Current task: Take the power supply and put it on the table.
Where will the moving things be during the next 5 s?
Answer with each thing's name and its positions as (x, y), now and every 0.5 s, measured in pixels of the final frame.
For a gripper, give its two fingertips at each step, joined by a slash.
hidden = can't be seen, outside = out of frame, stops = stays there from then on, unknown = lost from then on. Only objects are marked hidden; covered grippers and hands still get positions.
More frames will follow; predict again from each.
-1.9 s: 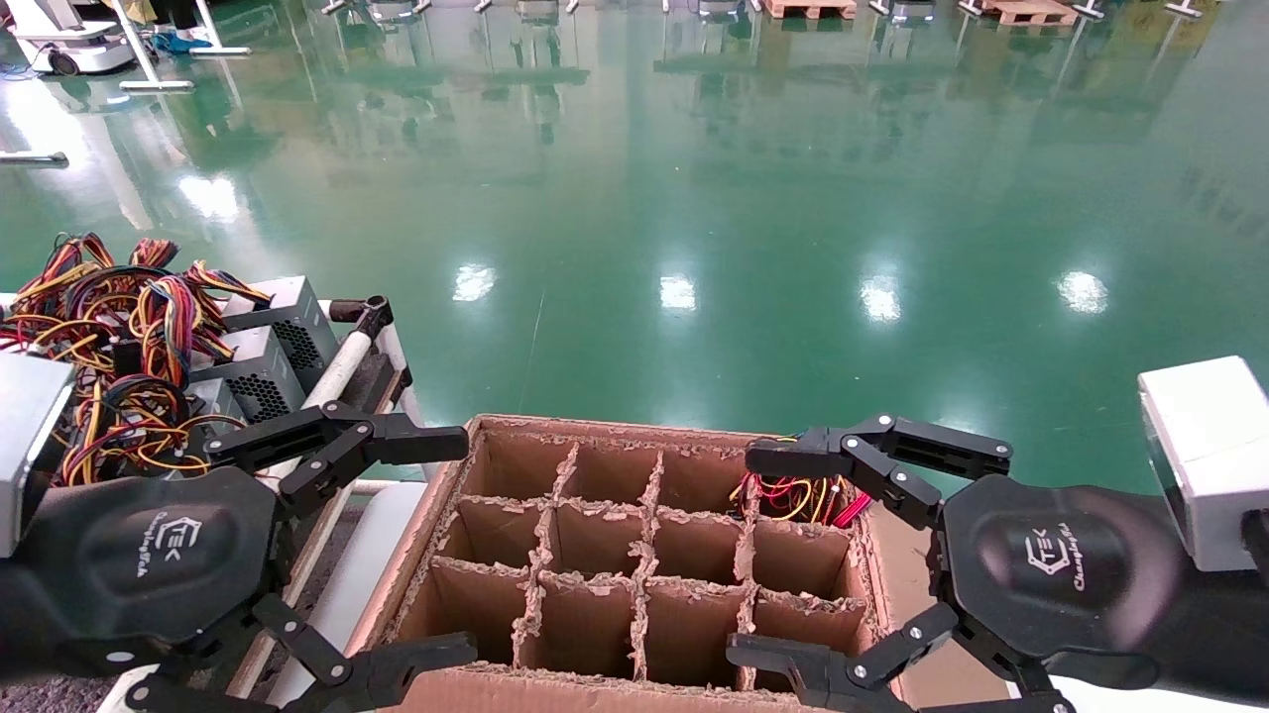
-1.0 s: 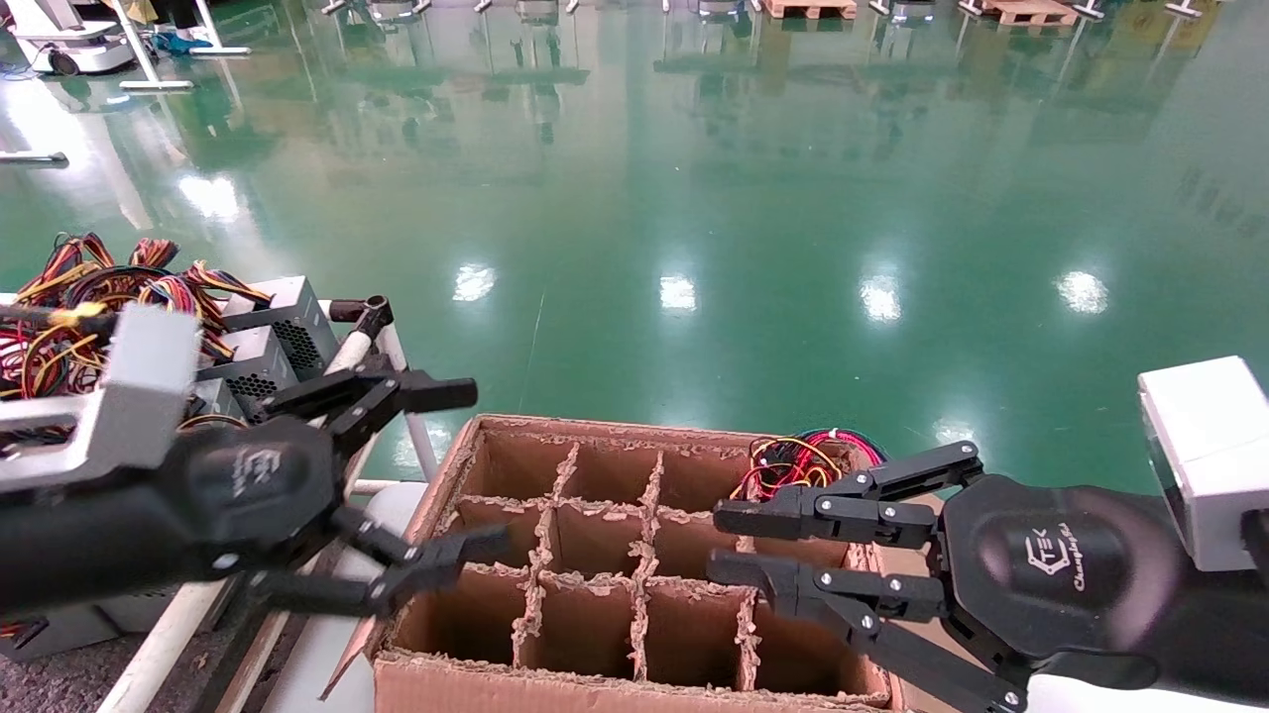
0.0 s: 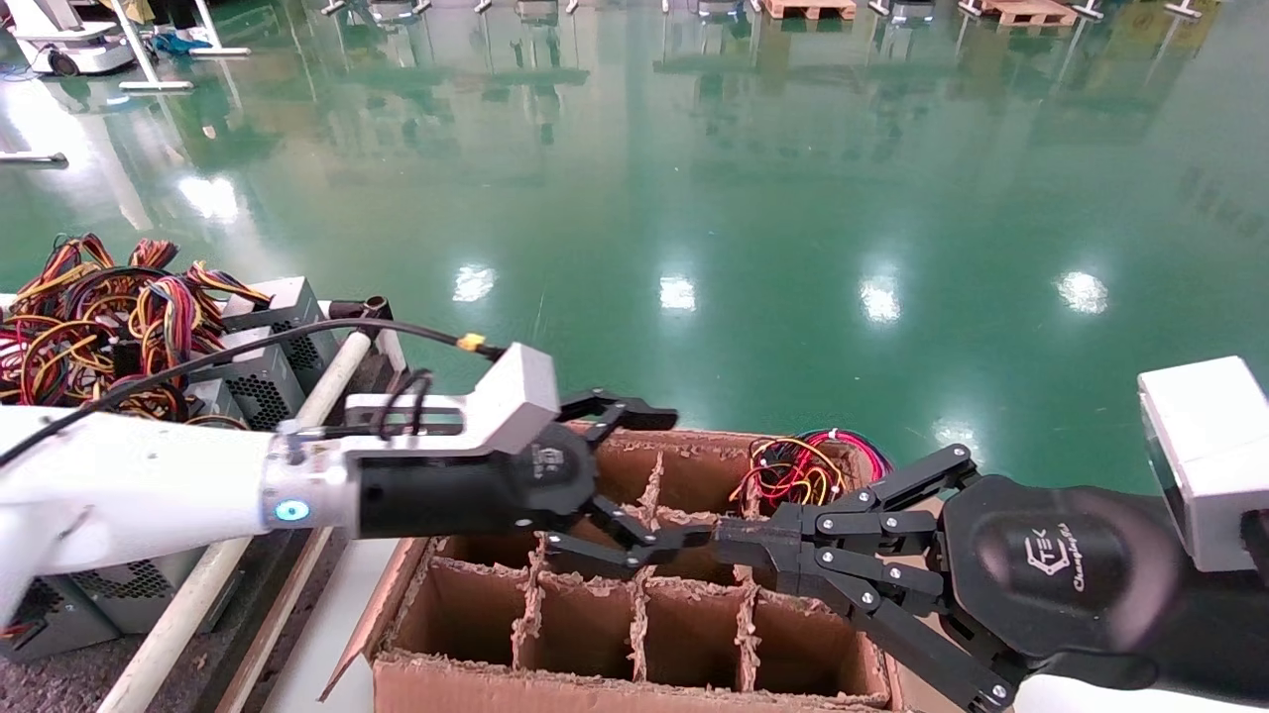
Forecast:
grey power supply with colored cables: (789, 515) (789, 515) (789, 515) (789, 515) (789, 515) (789, 515) (790, 513) (791, 511) (789, 505) (785, 497) (769, 473)
robot's left gripper: (703, 528)/(678, 433) (742, 507)/(711, 424) (761, 482)/(723, 406) (795, 503)/(754, 426) (810, 518)/(770, 448) (804, 511)/(777, 464) (797, 487)/(787, 471) (798, 420)/(795, 416) (815, 323)/(812, 320) (833, 236)/(829, 233) (833, 133)/(830, 131)

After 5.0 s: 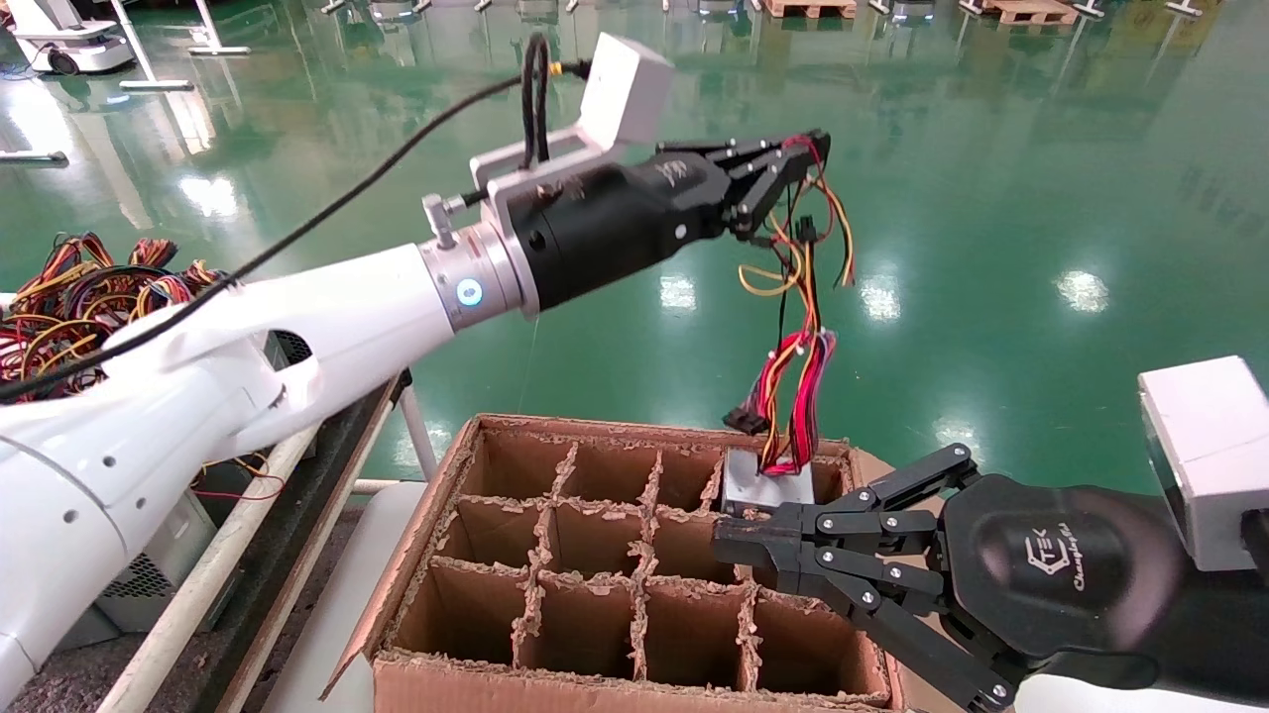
grey power supply with colored cables: (769, 473) (753, 414) (708, 299) (568, 194) (374, 174) hidden hidden (4, 337) hidden hidden hidden
robot's left gripper: (833, 133)/(830, 131) outside outside outside outside outside outside outside outside outside outside

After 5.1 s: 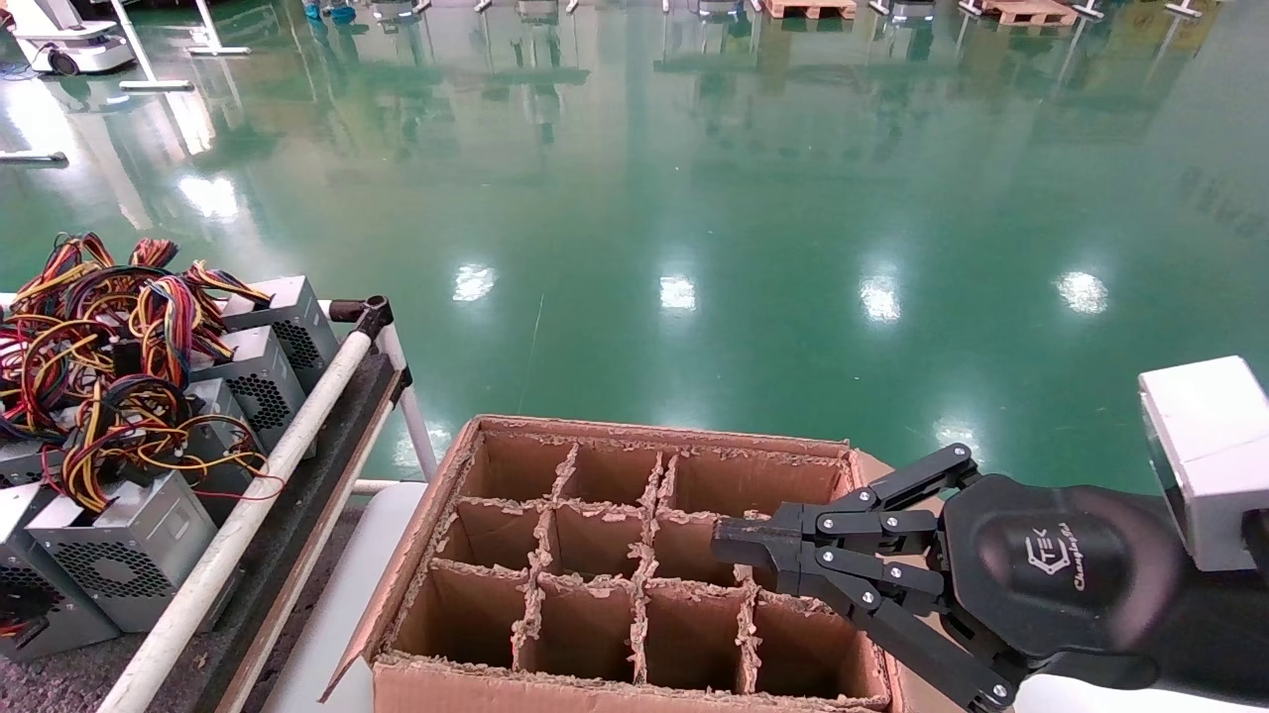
robot's right gripper: (743, 551)/(744, 543) (743, 551)/(744, 543) (744, 561)/(745, 533) (750, 594)/(754, 507) (768, 631)/(771, 482) (777, 644)/(779, 474) stops

